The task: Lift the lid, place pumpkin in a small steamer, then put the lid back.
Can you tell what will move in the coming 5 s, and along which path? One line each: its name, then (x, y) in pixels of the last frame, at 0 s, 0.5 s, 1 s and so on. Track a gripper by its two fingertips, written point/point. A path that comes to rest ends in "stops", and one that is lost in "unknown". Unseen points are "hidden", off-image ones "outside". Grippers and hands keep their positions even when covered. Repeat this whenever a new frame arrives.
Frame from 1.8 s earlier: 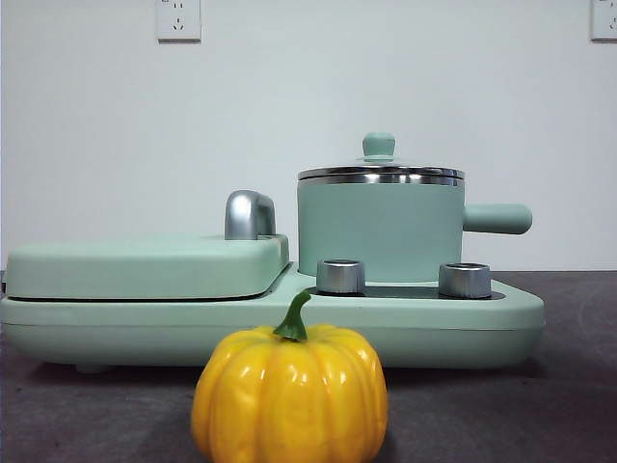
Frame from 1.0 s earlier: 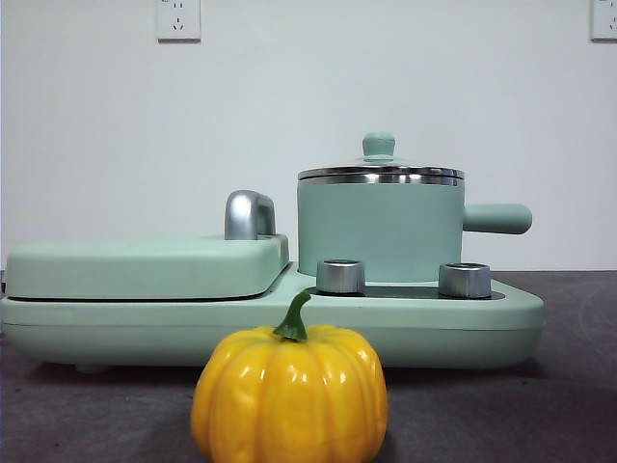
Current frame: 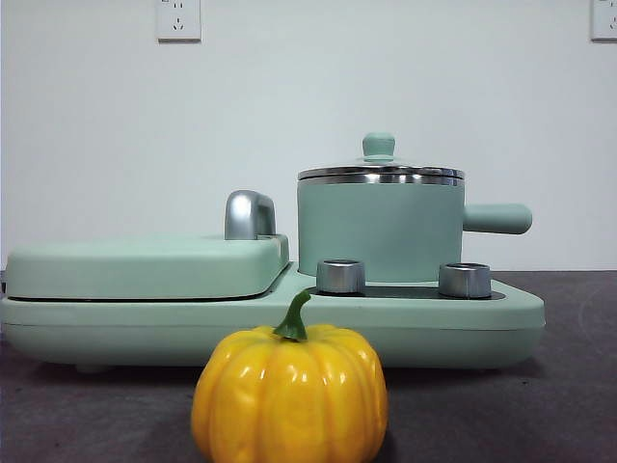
left gripper: outside outside outside outside outside (306, 33)/(328, 14) (333, 81)/(367, 63) (360, 130)/(397, 118) (368, 149)/(404, 139) (369, 153)/(406, 144) (380, 154)/(402, 147)

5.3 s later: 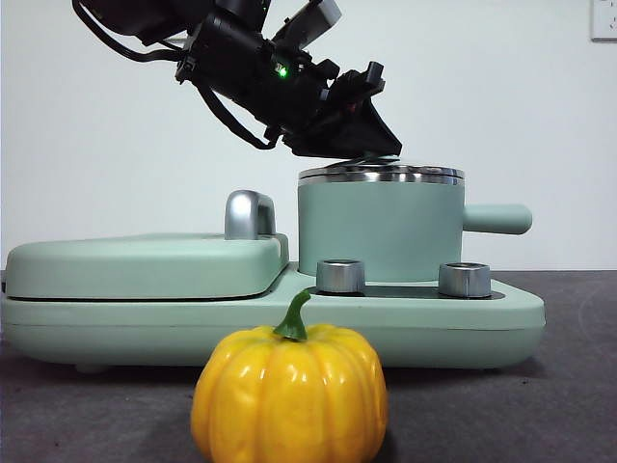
glass lid with green knob: (381, 161) (375, 149) (349, 88) (276, 45) (197, 35) (143, 20) (120, 12) (116, 7) (113, 8) (114, 7) (120, 2)
small yellow pumpkin: (289, 394) (289, 394) (289, 394) (289, 394) (289, 394) (289, 394) (289, 394) (289, 394) (289, 394) (300, 343) (392, 137)
left gripper: (387, 154)/(400, 150) (381, 137)/(395, 131) (356, 67)/(370, 59) (276, 17)/(288, 7) (200, 12)/(213, 6) (148, 0)/(161, 0) (126, 0)/(139, 0) (122, 0)/(135, 0) (119, 0)/(133, 0) (120, 0)/(133, 0) (125, 0)/(139, 0)
right gripper: outside outside outside outside outside (423, 97)/(432, 127) (347, 229)/(366, 229) (307, 330)/(340, 310) (284, 408)/(328, 377) (292, 333)/(342, 322) (365, 96)/(453, 126)

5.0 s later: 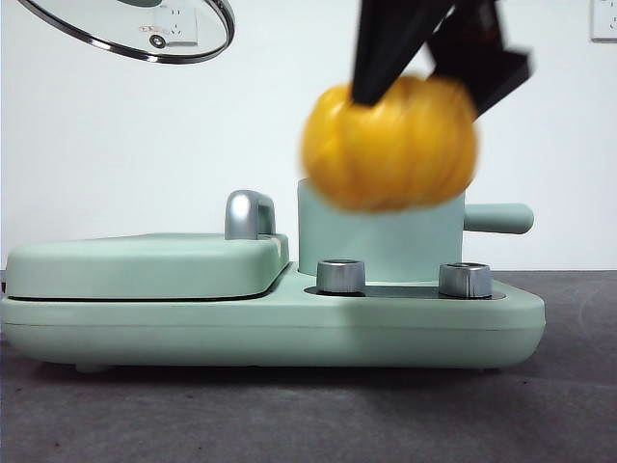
glass lid with green knob: (120, 2) (120, 2) (120, 2) (120, 2) (120, 2) (120, 2) (120, 2) (120, 2) (119, 3) (137, 10) (168, 21)
small yellow pumpkin: (389, 142) (454, 41) (423, 67) (383, 114) (373, 165) (372, 210) (371, 238) hidden hidden hidden hidden
left gripper: (125, 0)/(139, 0) outside outside outside outside outside outside outside outside outside (177, 0)/(191, 0)
right gripper: (362, 100)/(451, 130) (429, 1)/(502, 35) (390, 46)/(465, 62) (352, 99)/(420, 109) (343, 154)/(407, 159) (347, 200)/(404, 203) (342, 227)/(399, 230) (339, 216)/(401, 220) (341, 139)/(397, 149) (394, 67)/(447, 86) (480, 31)/(537, 58)

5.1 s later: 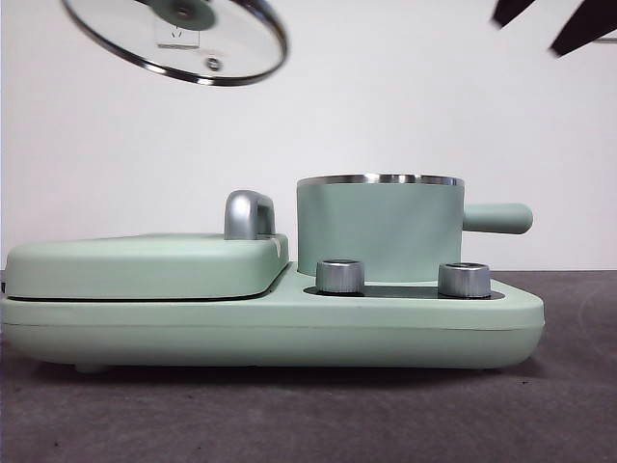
glass lid with green knob: (174, 23) (285, 61) (355, 118) (381, 152) (382, 156) (381, 158) stops
left gripper: (177, 0)/(191, 0) (288, 35)/(302, 25) (363, 100)/(377, 93) (387, 145)/(400, 139) (389, 151)/(403, 145) (388, 154)/(401, 149) stops

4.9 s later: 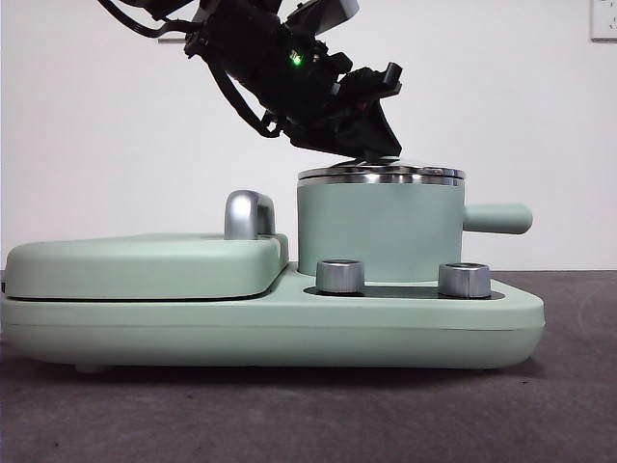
left gripper: (387, 158)/(400, 152) (385, 158)/(399, 152) (370, 159)/(404, 155) (347, 135)/(391, 122) (288, 86)/(334, 56) (206, 96)/(254, 64) (102, 94)/(153, 63) (41, 74)/(83, 52) (53, 65)/(63, 57) (46, 52)/(56, 44) outside
right gripper: outside outside outside outside outside outside (528, 14)/(586, 49) (520, 30)/(566, 56) (534, 28)/(544, 37) stops

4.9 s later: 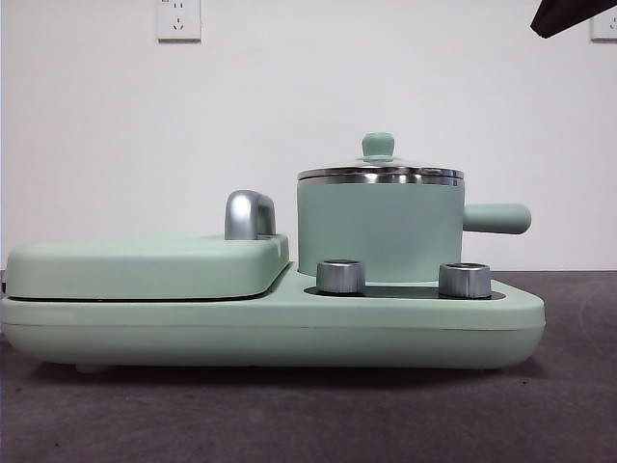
right gripper: (533, 27)/(543, 36) (533, 26)/(543, 35) (532, 24)/(542, 33) (541, 25)/(550, 34) (589, 25)/(596, 33) outside outside outside outside outside outside

